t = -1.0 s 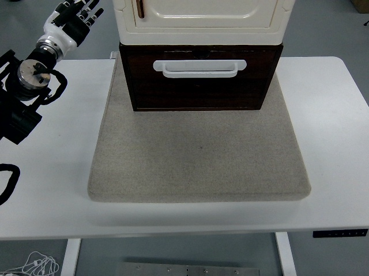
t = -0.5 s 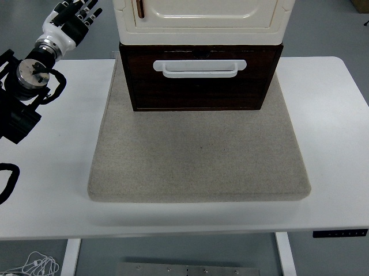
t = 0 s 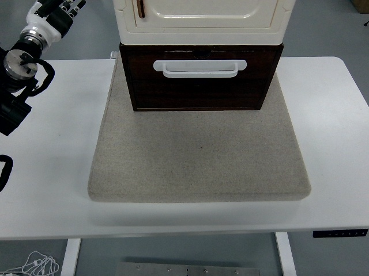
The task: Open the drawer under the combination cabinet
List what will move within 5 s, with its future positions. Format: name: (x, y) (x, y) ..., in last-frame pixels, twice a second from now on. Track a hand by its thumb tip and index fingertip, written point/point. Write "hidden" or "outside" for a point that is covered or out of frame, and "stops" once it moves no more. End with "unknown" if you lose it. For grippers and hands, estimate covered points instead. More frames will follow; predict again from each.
black and white robot hand: (60, 0)/(67, 0) outside outside outside outside (209, 82)/(249, 24) (187, 101)/(222, 55) (183, 97)/(208, 56) (190, 95)/(209, 55) (185, 98)/(204, 59) (194, 104)/(212, 67)

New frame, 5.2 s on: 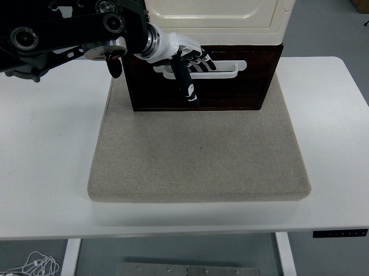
dark wooden drawer with white handle: (201, 70) (201, 71) (202, 75) (202, 77) (202, 78) (203, 79) (203, 80) stops
black and white robot hand: (197, 106)/(215, 70) (199, 111)/(218, 74) (195, 118)/(220, 81) (195, 124)/(224, 90) (191, 124)/(223, 91) (190, 126)/(224, 94) (190, 129)/(226, 97) (191, 132)/(228, 101) (208, 119)/(249, 85) (276, 60)/(327, 8) outside

